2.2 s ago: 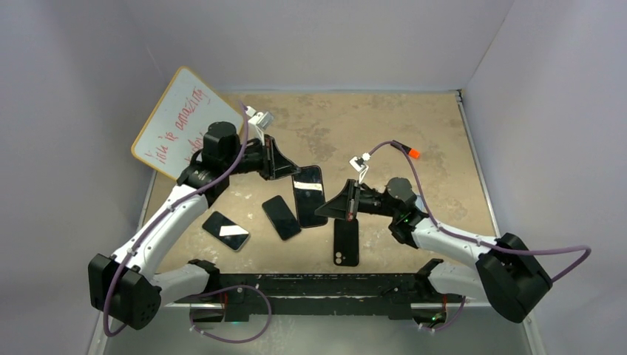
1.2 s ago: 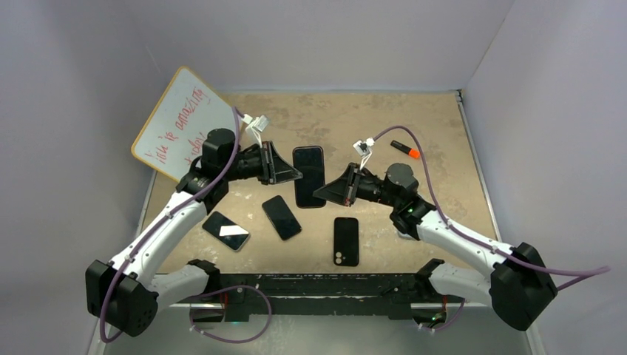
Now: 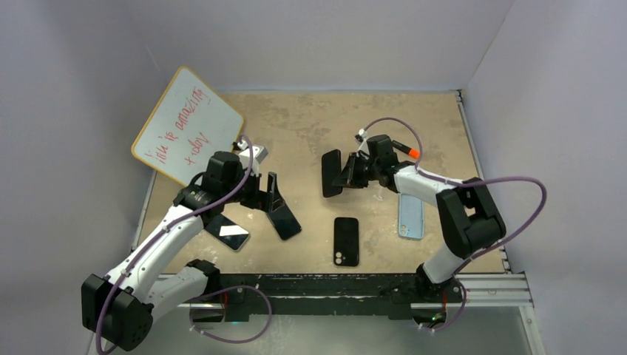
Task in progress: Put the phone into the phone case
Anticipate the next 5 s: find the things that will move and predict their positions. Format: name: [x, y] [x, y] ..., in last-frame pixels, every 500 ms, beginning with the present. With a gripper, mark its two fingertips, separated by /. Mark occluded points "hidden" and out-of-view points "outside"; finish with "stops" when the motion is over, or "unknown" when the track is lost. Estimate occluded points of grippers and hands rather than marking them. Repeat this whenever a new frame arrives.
black phone in pale-edged case: [332, 174] [324, 172] [322, 166] [321, 164] [321, 170] [323, 180] [332, 183] [336, 185] stops
robot's left gripper: [261, 194]/[284, 202] [279, 191]/[296, 194] [300, 182]/[308, 178] [307, 181]/[311, 178] [309, 182]/[310, 182] [287, 187]/[307, 186] [267, 183]/[292, 189] [260, 183]/[287, 190] [258, 183]/[285, 190] [250, 182]/[279, 187] [248, 189]/[277, 188]
robot's right gripper: [334, 184]/[335, 184] [328, 183]/[328, 183] [325, 176]/[325, 176] [323, 176]/[323, 177] [322, 180]/[322, 180] [326, 192]/[326, 192] [338, 193]/[338, 193] [338, 184]/[351, 189] [348, 175]/[348, 175] [341, 177]/[341, 177] [339, 171]/[351, 175]

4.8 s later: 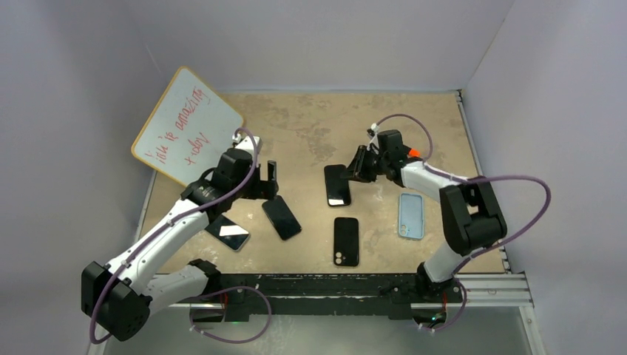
black smartphone: [281, 217] [281, 217] [281, 217] [282, 217] [287, 221] [292, 225] [298, 229] [302, 232] [307, 231] [322, 230] [339, 239]
robot's left gripper: [248, 184]/[277, 187] [252, 198]/[279, 190] [256, 209]/[283, 199] [265, 214]/[291, 205] [268, 216]/[291, 208] [278, 221]/[299, 215] [291, 223]/[310, 218] [292, 226]/[310, 221] [293, 225]/[311, 220] [302, 210]/[321, 207] [310, 218]/[326, 215]
robot's right gripper: [342, 175]/[345, 177] [342, 174]/[362, 177] [339, 201]/[358, 203] [343, 206]/[362, 207] [345, 209]/[365, 210] [344, 214]/[361, 216] [330, 223]/[339, 224] [311, 241]/[319, 241] [307, 237]/[307, 237] [330, 238]/[330, 238] [353, 250]/[353, 250]

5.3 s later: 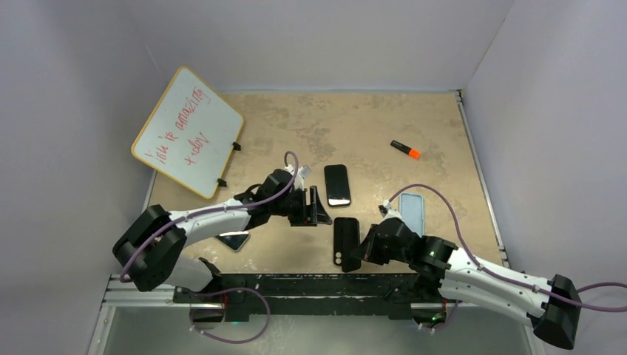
robot's left gripper: [318, 223]/[331, 221] [321, 236]/[333, 234] [330, 242]/[337, 241] [330, 242]/[340, 241] [332, 243]/[341, 242] [334, 245]/[343, 245] [334, 246]/[342, 246] [333, 243]/[342, 243] [324, 228]/[337, 229] [303, 219]/[324, 220] [308, 232]/[322, 233]
robot's right gripper: [353, 254]/[353, 254] [347, 253]/[347, 253] [347, 252]/[347, 252] [349, 250]/[349, 250] [351, 248]/[351, 248] [347, 249]/[347, 249] [348, 251]/[352, 253] [359, 250]/[367, 251] [361, 244]/[373, 244] [352, 237]/[369, 238] [338, 240]/[352, 240]

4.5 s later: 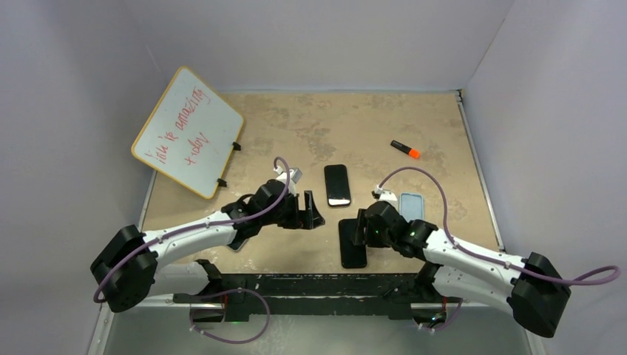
black smartphone: [353, 243] [340, 247] [334, 250] [335, 250] [334, 250] [334, 248] stops
black phone case: [353, 243] [340, 247] [334, 250] [335, 250] [334, 250] [334, 248] stops
robot's left gripper: [303, 220]/[323, 221] [308, 232]/[322, 233] [309, 237]/[321, 238] [317, 238]/[325, 239] [317, 237]/[322, 238] [321, 231]/[328, 231] [317, 231]/[326, 231] [318, 239]/[326, 239] [316, 244]/[322, 243] stops
robot's right gripper: [352, 237]/[368, 238] [336, 240]/[350, 240] [334, 243]/[344, 243] [342, 248]/[346, 248] [343, 248]/[343, 248] [340, 245]/[345, 246] [339, 243]/[352, 246] [333, 240]/[346, 243] [335, 239]/[346, 244] [330, 235]/[344, 240] [328, 235]/[339, 239]

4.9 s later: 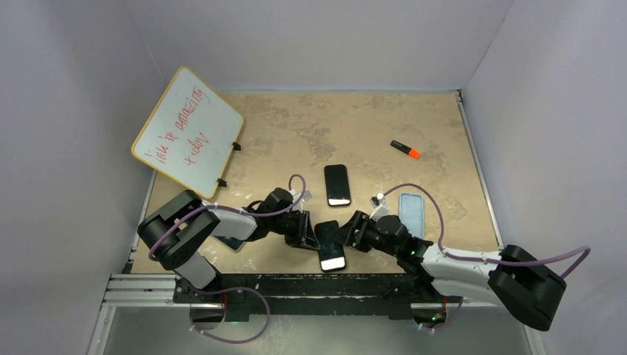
black smartphone: [330, 246] [328, 246] [327, 245] [327, 245] [327, 238] [323, 224] [321, 218] [319, 214] [319, 210] stops
black phone case: [330, 246] [328, 246] [327, 245] [327, 245] [327, 238] [323, 224] [321, 218] [319, 214] [319, 210] stops
robot's left gripper: [317, 247]/[320, 247] [313, 248]/[317, 248] [313, 248]/[317, 248] [314, 248]/[318, 248] [300, 230]/[316, 228] [306, 217]/[318, 217] [312, 216]/[315, 215] [313, 215]/[314, 215] [313, 212]/[314, 212] [312, 205]/[313, 205] [310, 206]/[311, 206]
robot's right gripper: [328, 236]/[340, 240] [325, 233]/[334, 236] [325, 238]/[331, 241] [330, 240]/[330, 240] [333, 234]/[334, 234] [329, 215]/[329, 215] [328, 213]/[328, 213] [324, 220]/[326, 219] [322, 228]/[323, 227] stops

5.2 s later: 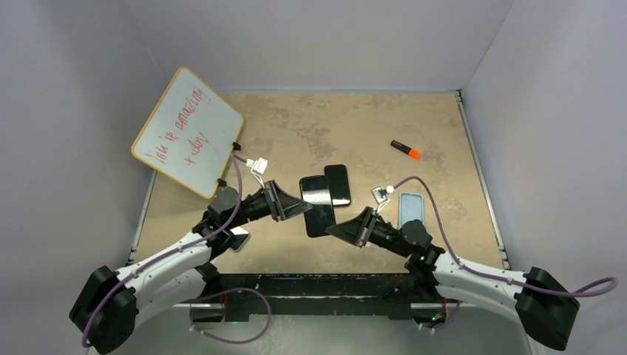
black smartphone: [317, 206] [319, 212] [320, 223] [320, 230] [321, 239] [321, 245] [319, 246] [324, 242] [322, 237] [318, 233] [314, 229]
black phone case: [317, 206] [319, 212] [320, 223] [320, 230] [321, 239] [321, 245] [319, 246] [324, 242] [322, 237] [318, 233] [314, 229]
robot's left gripper: [311, 205]/[312, 205] [315, 212]/[316, 212] [317, 223]/[317, 224] [315, 226]/[315, 228] [311, 220]/[314, 227] [313, 214]/[317, 221] [313, 220]/[314, 222] [301, 211]/[309, 219] [307, 219]/[313, 225] [310, 220]/[310, 220] [304, 213]/[305, 213]
robot's right gripper: [327, 228]/[327, 228] [327, 226]/[328, 226] [330, 214]/[331, 212] [327, 210]/[327, 209] [327, 212]/[327, 212] [324, 224]/[324, 224] [323, 225]/[323, 225] [329, 223]/[329, 223] [329, 216]/[330, 216] [324, 215]/[325, 215] [321, 208]/[321, 208]

